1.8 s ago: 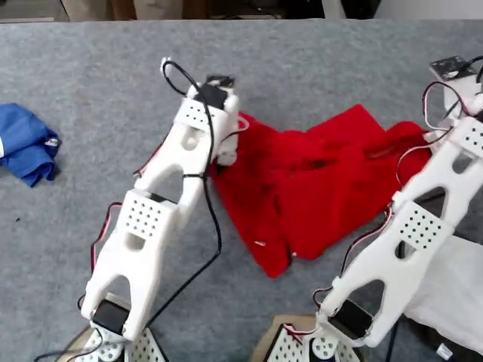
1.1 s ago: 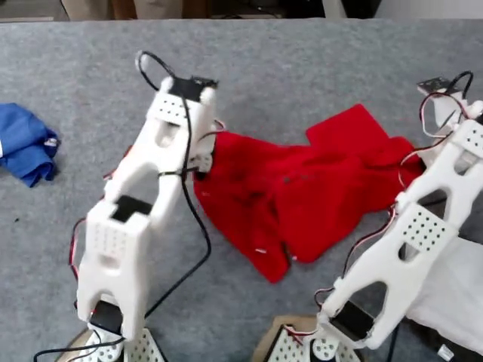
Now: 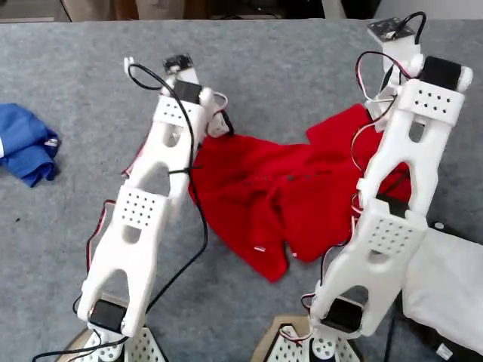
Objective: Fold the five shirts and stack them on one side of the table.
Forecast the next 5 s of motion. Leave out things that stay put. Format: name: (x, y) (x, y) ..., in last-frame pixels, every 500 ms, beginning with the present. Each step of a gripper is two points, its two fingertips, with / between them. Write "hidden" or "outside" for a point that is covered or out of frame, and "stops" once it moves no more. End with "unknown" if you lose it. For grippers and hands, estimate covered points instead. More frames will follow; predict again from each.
red T-shirt: (306, 186) (306, 186) (306, 187) (305, 187) (305, 186) (304, 186) (303, 186) (303, 186) (296, 172) (273, 117) (287, 140)
left gripper: (230, 137)/(204, 140) (214, 142)/(207, 142) (210, 146)/(205, 145) (209, 146)/(204, 145) (207, 146)/(202, 145) (205, 146)/(200, 145) (203, 146)/(198, 146) (202, 146)/(197, 146) (191, 125)/(186, 125) (148, 32)/(141, 35) (70, 64)/(61, 75)
right gripper: (368, 113)/(389, 121) (366, 117)/(385, 122) (343, 115)/(364, 121) (335, 122)/(356, 125) (343, 121)/(362, 124) (350, 121)/(362, 123) (354, 121)/(361, 122) (354, 118)/(360, 120) (371, 83)/(378, 84) (430, 6)/(441, 9) (468, 64)/(471, 70)

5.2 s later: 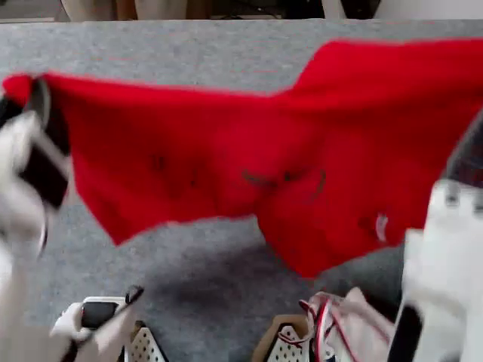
red T-shirt: (293, 149) (291, 253) (279, 189) (259, 169) (246, 160) (245, 170) (246, 186) (248, 204) (248, 212) stops
left gripper: (39, 77)/(29, 90) (38, 205)/(27, 223) (86, 160)/(76, 172) (112, 100)/(103, 106) (128, 67)/(121, 70) (136, 88)/(129, 90) (144, 123)/(137, 125) (145, 170)/(138, 173) (148, 214)/(141, 215) (149, 229)/(142, 231) (150, 236)/(142, 238)
right gripper: (481, 87)/(481, 94) (481, 211)/(481, 222) (459, 26)/(474, 27) (381, 18)/(392, 19) (331, 21)/(339, 21) (328, 44)/(336, 44) (334, 80)/(342, 80) (338, 141)/(345, 143) (350, 215)/(357, 217) (351, 251)/(357, 254) (348, 270)/(355, 273)

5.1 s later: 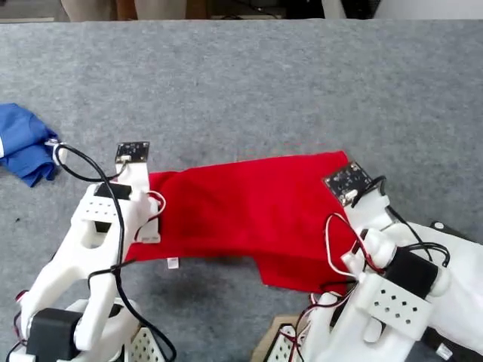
red T-shirt: (248, 215) (246, 216) (244, 216) (241, 213) (237, 209) (235, 208) (235, 208) (235, 208) (232, 209) stops
left gripper: (152, 236)/(142, 238) (158, 228)/(125, 232) (149, 163)/(121, 173) (141, 159)/(116, 168) (133, 155)/(111, 163) (131, 168)/(110, 176) (133, 192)/(112, 200) (131, 210)/(110, 216) (125, 197)/(102, 204) (123, 189)/(97, 199) (120, 214)/(97, 223)
right gripper: (348, 270)/(355, 273) (345, 273)/(363, 262) (330, 184)/(352, 179) (322, 175)/(343, 172) (314, 166)/(334, 164) (311, 166)/(330, 164) (311, 171)/(331, 169) (315, 180)/(334, 178) (318, 178)/(338, 172) (314, 175)/(336, 167) (297, 200)/(317, 190)

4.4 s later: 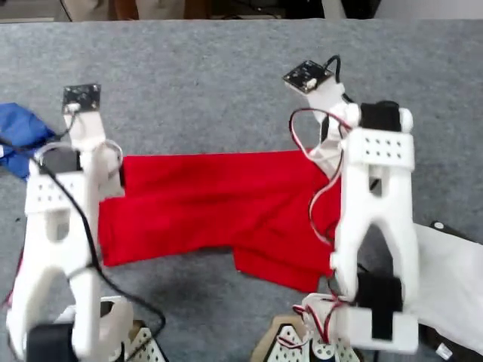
left gripper: (124, 184)/(97, 195) (121, 209)/(97, 219) (118, 235)/(98, 243) (118, 240)/(98, 247) stops
right gripper: (318, 170)/(340, 163) (301, 195)/(321, 186) (283, 220)/(301, 208) (272, 237)/(290, 224) (276, 247)/(293, 233) (281, 244)/(297, 227) (276, 259)/(291, 242) (270, 274)/(284, 256) (279, 262)/(293, 244) (283, 277)/(296, 258) (274, 281)/(285, 261)

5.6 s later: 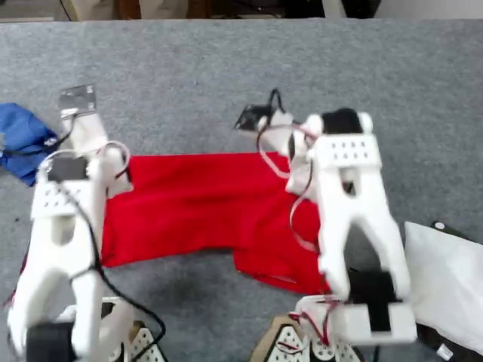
left gripper: (131, 181)/(104, 192) (125, 173)/(105, 182) (121, 166)/(103, 174) (126, 186)/(106, 194) (123, 194)/(102, 203) (112, 182)/(90, 193) (101, 171)/(78, 183) (103, 192)/(81, 204) (113, 237)/(93, 245) (108, 215)/(87, 225) (106, 212)/(82, 223)
right gripper: (301, 198)/(317, 180) (319, 194)/(334, 180) (326, 191)/(342, 177) (312, 229)/(328, 212) (297, 261)/(312, 243) (288, 271)/(302, 253) (280, 281)/(292, 263) (282, 253)/(295, 236) (292, 201)/(307, 184) (300, 198)/(313, 183) (297, 225)/(310, 206)

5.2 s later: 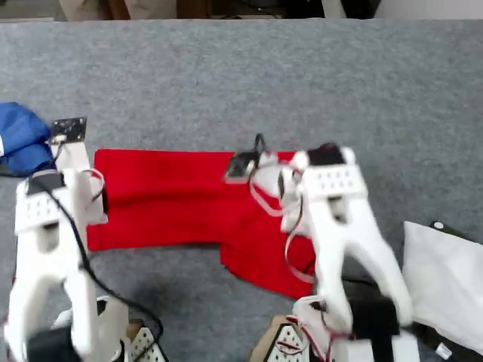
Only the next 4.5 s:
red T-shirt: (220, 207) (220, 207) (220, 207) (220, 207) (220, 209) (216, 202) (211, 197) stops
left gripper: (106, 211)/(81, 222) (95, 228)/(72, 241) (91, 233)/(72, 246) (91, 233)/(72, 246) (90, 233)/(71, 246) (91, 233)/(72, 246) (91, 233)/(72, 246) (91, 233)/(72, 246) (92, 225)/(70, 242) (94, 197)/(61, 207)
right gripper: (296, 235)/(309, 216) (281, 290)/(291, 269) (267, 291)/(275, 272) (265, 284)/(268, 275) (263, 274)/(266, 267) (268, 235)/(271, 228) (256, 203)/(260, 195) (260, 176)/(270, 161) (286, 190)/(298, 171) (301, 177)/(321, 167)

